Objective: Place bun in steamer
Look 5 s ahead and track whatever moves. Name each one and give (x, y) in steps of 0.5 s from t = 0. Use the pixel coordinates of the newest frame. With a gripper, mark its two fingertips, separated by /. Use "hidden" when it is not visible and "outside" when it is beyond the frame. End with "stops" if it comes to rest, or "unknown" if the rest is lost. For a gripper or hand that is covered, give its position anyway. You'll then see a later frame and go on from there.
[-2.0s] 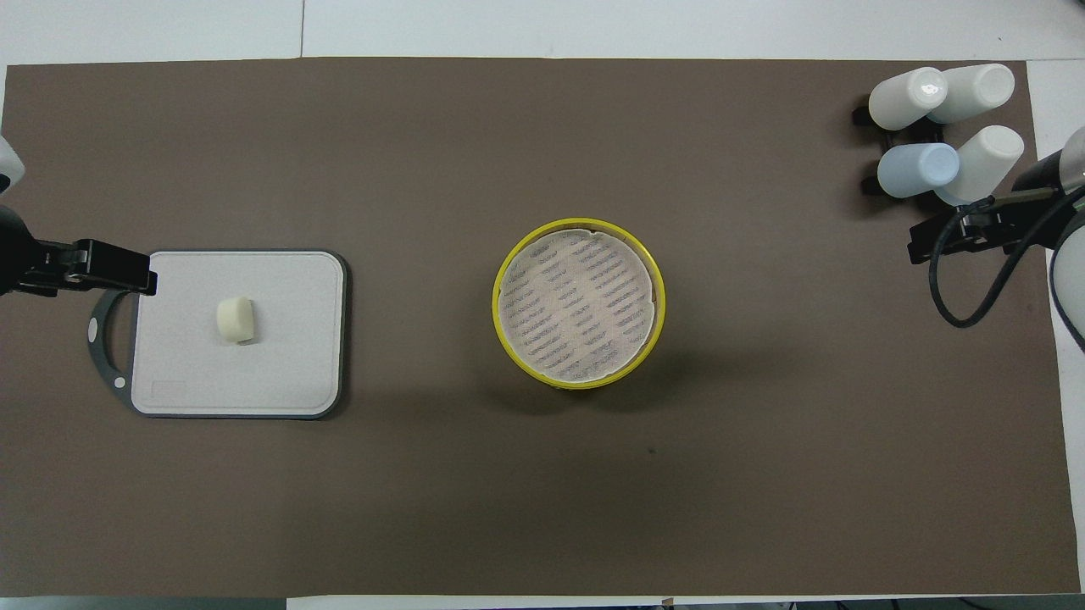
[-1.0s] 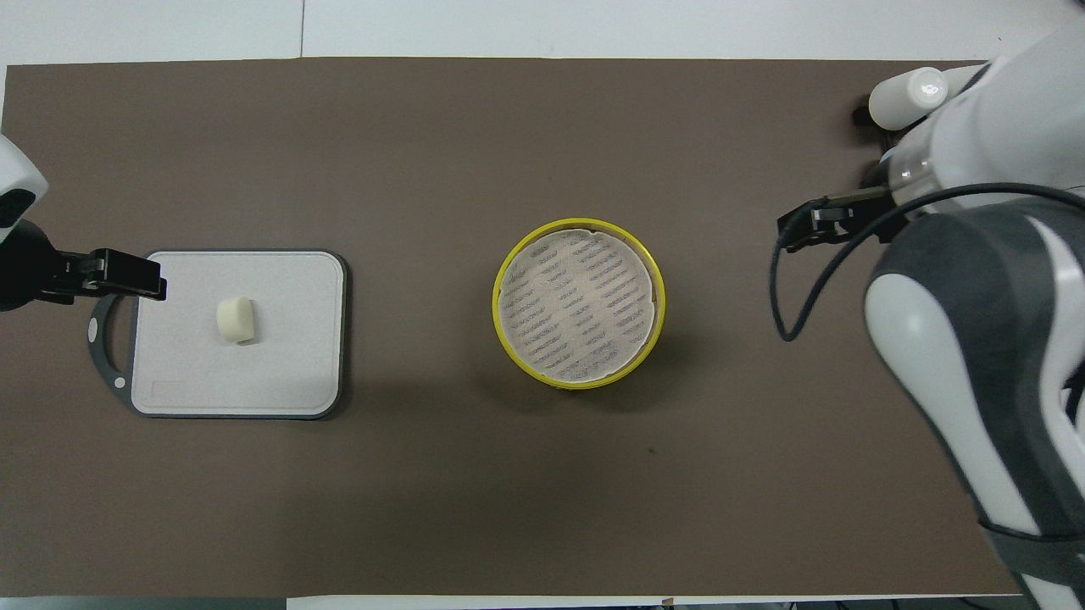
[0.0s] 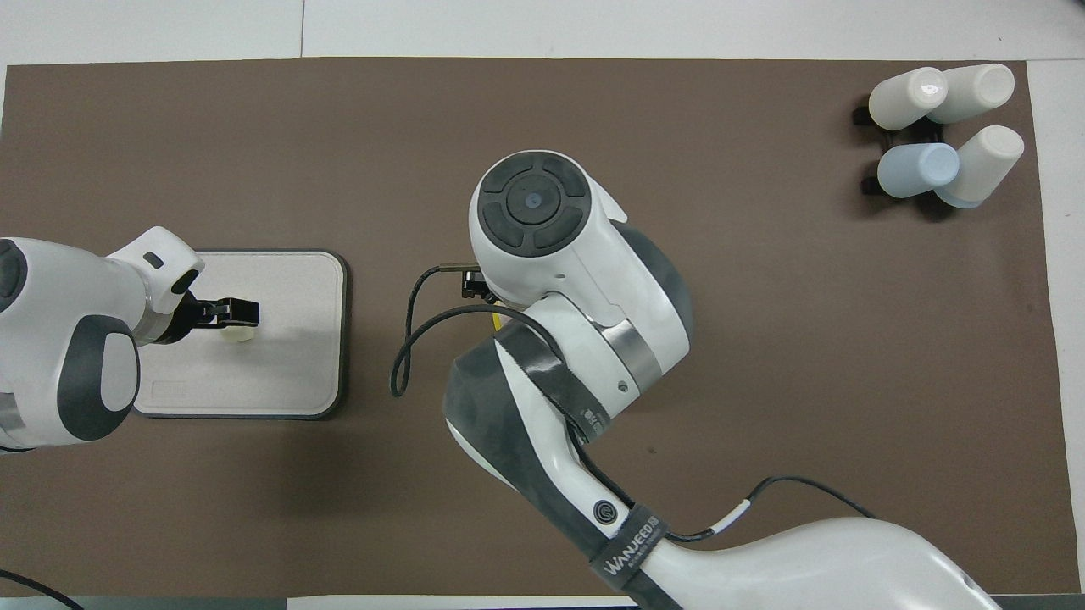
white bun: (236, 319) (236, 319) (234, 320) (234, 320) (225, 309) (304, 253) (495, 268) hidden hidden (565, 305) (565, 305)
yellow-rimmed steamer lid: (578, 303) (578, 303) (578, 303) (580, 303) (609, 288) hidden (846, 159) (848, 159) (846, 160) (841, 163) hidden
robot's left gripper: (252, 315)/(191, 322) (258, 313)/(202, 319) (247, 315)/(221, 318) (244, 315)/(224, 317) (237, 301)/(217, 304) (313, 240)/(291, 247) (508, 255)/(485, 261) (574, 304)/(554, 306) (584, 302)/(543, 308) (544, 289)/(477, 304) (336, 257)/(259, 280)
robot's right gripper: (546, 295)/(475, 293) (538, 295)/(469, 293) (533, 308)/(469, 305) (513, 308)/(490, 305) (524, 282)/(518, 281) (673, 190)/(666, 190) (761, 178)/(755, 179) (762, 178)/(756, 179) (762, 178)/(756, 179) (720, 187)/(714, 188) (566, 259)/(559, 258)

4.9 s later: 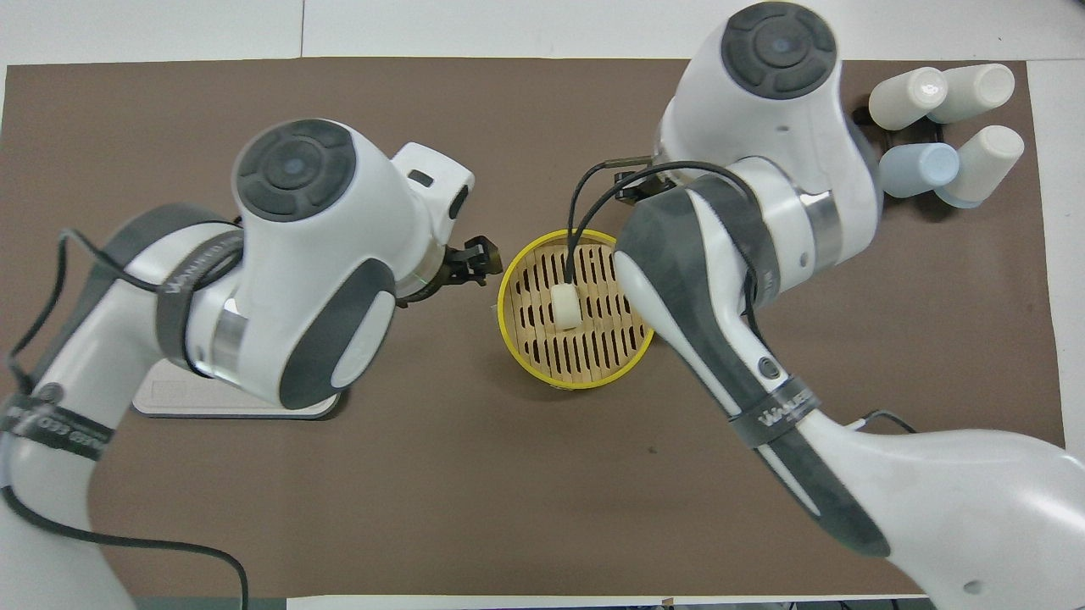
yellow-rimmed steamer lid: hidden (617, 277) (588, 293) (584, 299) stops
robot's left gripper: (386, 262)/(311, 285) (181, 270)/(96, 284) (162, 286)/(74, 292) (151, 287)/(60, 291) (146, 283)/(56, 287) (140, 279)/(48, 282) (131, 272)/(37, 275) stops
robot's right gripper: (593, 242)/(586, 242) (502, 288)/(495, 287) (502, 296)/(496, 296) (501, 302)/(495, 302) (500, 305)/(494, 305) (518, 306)/(488, 304) (569, 274)/(502, 273) (704, 198)/(632, 211) (859, 183)/(782, 206) (926, 201)/(846, 215) (941, 232)/(858, 247)

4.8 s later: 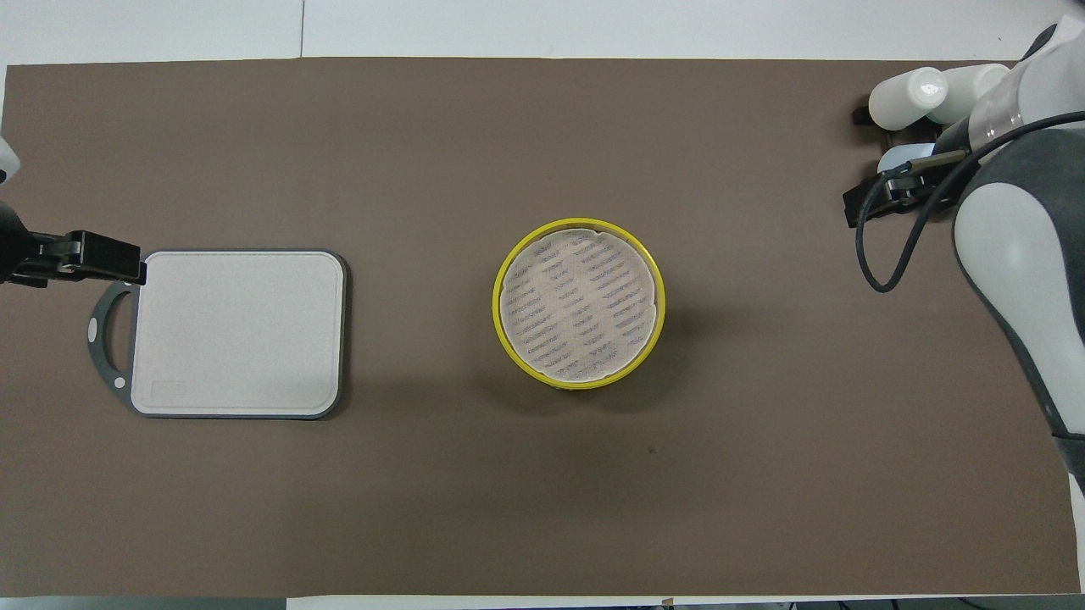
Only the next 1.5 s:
robot's right gripper: (939, 223)/(857, 237) (951, 241)/(868, 255) stops

